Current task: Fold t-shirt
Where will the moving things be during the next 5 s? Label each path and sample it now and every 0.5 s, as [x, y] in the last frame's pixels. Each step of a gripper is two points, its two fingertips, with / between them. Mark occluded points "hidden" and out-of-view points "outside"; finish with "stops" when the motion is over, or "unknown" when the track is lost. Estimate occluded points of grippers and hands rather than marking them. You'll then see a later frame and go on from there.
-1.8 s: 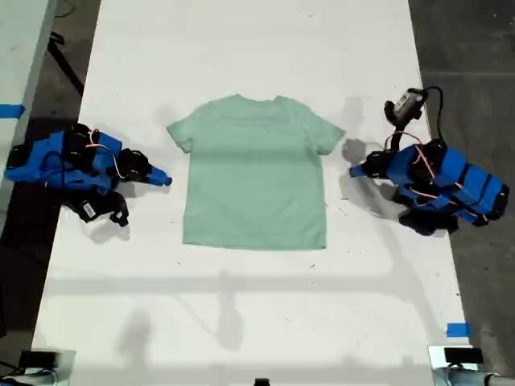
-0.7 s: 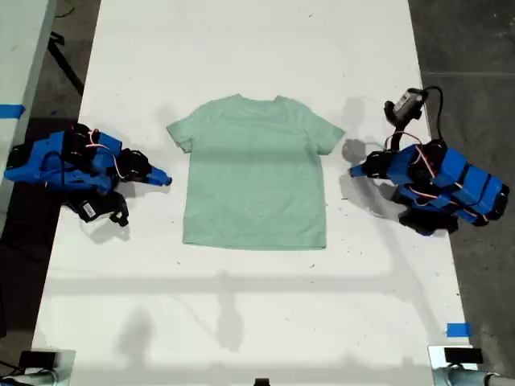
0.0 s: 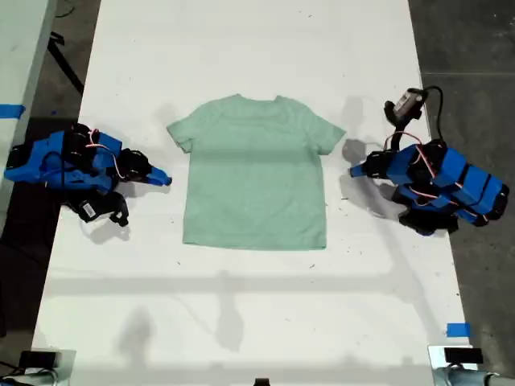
robot's left gripper: [164, 185]/[167, 184] [162, 181]/[166, 179] [162, 184]/[168, 182] [167, 180]/[167, 180] [172, 148]/[172, 148] [168, 116]/[168, 116] [168, 117]/[168, 117] [168, 118]/[168, 118] [168, 119]/[168, 119] stops
robot's right gripper: [355, 172]/[354, 172] [355, 174]/[353, 173] [350, 179]/[350, 179] [349, 174]/[349, 174] [352, 143]/[352, 143] [358, 111]/[358, 111] [357, 112]/[340, 111] [357, 121]/[340, 122] [350, 134]/[334, 136] [341, 129]/[336, 130] [343, 127]/[342, 127]

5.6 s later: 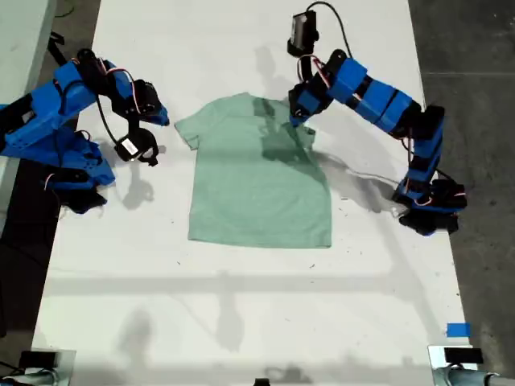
mint green t-shirt: [255, 172] [252, 173] [252, 173] [252, 173] [252, 173] [252, 173] [251, 173] [244, 170] [225, 161] [229, 164] [231, 166]
robot's left gripper: [166, 123]/[166, 123] [165, 125]/[165, 125] [163, 128]/[163, 128] [165, 126]/[166, 126] [171, 121]/[190, 120] [176, 128]/[195, 127] [175, 134]/[182, 132] [169, 129]/[169, 129] [165, 103]/[166, 103] [213, 112]/[214, 112] [234, 129]/[250, 132]
robot's right gripper: [299, 121]/[298, 121] [261, 143]/[260, 144] [251, 146]/[238, 147] [282, 114]/[272, 114] [305, 128]/[294, 129] [312, 132]/[302, 133] [320, 138]/[310, 138] [332, 142]/[324, 142] [334, 144]/[327, 143] [335, 149]/[329, 148] [339, 154]/[332, 153]

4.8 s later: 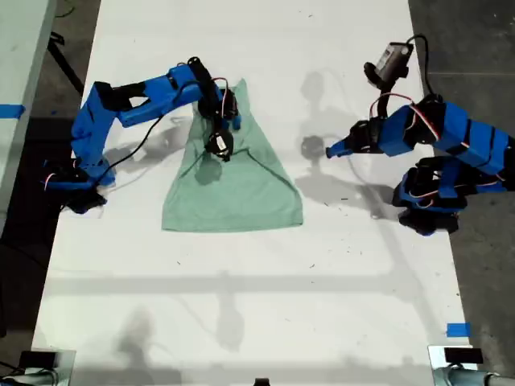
mint green t-shirt: [231, 166] [231, 166] [231, 166] [231, 166] [231, 166] [236, 165] [238, 169] stops
robot's left gripper: [232, 126]/[238, 126] [222, 120]/[240, 124] [179, 143]/[195, 148] [180, 163]/[194, 167] [179, 165]/[194, 169] [178, 165]/[193, 169] [177, 166]/[191, 170] [177, 166]/[191, 170] [177, 167]/[191, 171] [177, 168]/[191, 172] [166, 188]/[181, 192]
robot's right gripper: [337, 152]/[331, 151] [338, 158]/[329, 158] [326, 166]/[314, 171] [306, 176]/[293, 184] [302, 187]/[289, 194] [296, 185]/[296, 186] [308, 191]/[307, 191] [270, 202]/[269, 202] [266, 208]/[251, 212] [280, 162]/[267, 163] [322, 144]/[311, 145]

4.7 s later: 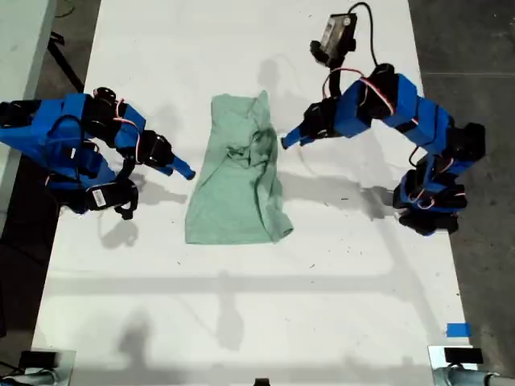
mint green t-shirt: [239, 172] [239, 172] [239, 172] [233, 172] [228, 171] stops
robot's left gripper: [174, 174]/[189, 178] [172, 194]/[187, 198] [186, 199]/[201, 203] [190, 199]/[192, 199] [173, 183]/[173, 183] [209, 195]/[210, 195] [222, 200]/[225, 201] [195, 174]/[215, 180] [168, 185]/[186, 193] [173, 202]/[190, 211] [173, 210]/[190, 219]
robot's right gripper: [299, 142]/[288, 142] [324, 146]/[315, 146] [324, 148]/[317, 149] [325, 153]/[319, 153] [328, 154]/[324, 154] [328, 155]/[324, 155] [329, 159]/[326, 159] [327, 160]/[324, 160] [304, 184]/[296, 185] [273, 211]/[260, 214] [263, 223]/[250, 226]

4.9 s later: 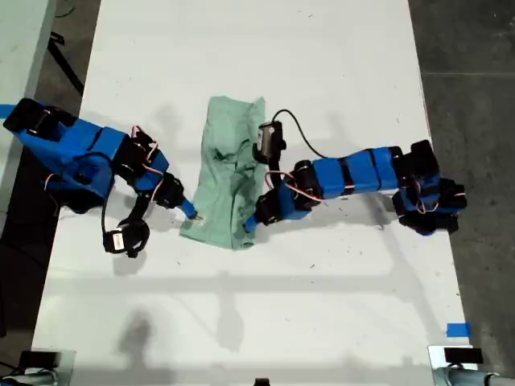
mint green t-shirt: [228, 173] [228, 174] [226, 175] [231, 183] [233, 198] [237, 191] [242, 173] [244, 170] [245, 166] stops
robot's left gripper: [173, 208]/[190, 217] [178, 219]/[194, 227] [185, 223]/[186, 224] [195, 235]/[196, 236] [201, 262]/[202, 263] [208, 212]/[208, 212] [217, 156]/[217, 156] [215, 144]/[230, 148] [184, 83]/[202, 81] [156, 100]/[167, 96] [161, 157]/[162, 157]
robot's right gripper: [264, 222]/[251, 225] [261, 232]/[248, 235] [250, 238]/[247, 238] [263, 246]/[262, 246] [274, 264]/[273, 265] [265, 211]/[264, 212] [271, 170]/[270, 171] [275, 150]/[264, 150] [326, 93]/[309, 88] [372, 119]/[366, 116] [357, 172]/[357, 172]

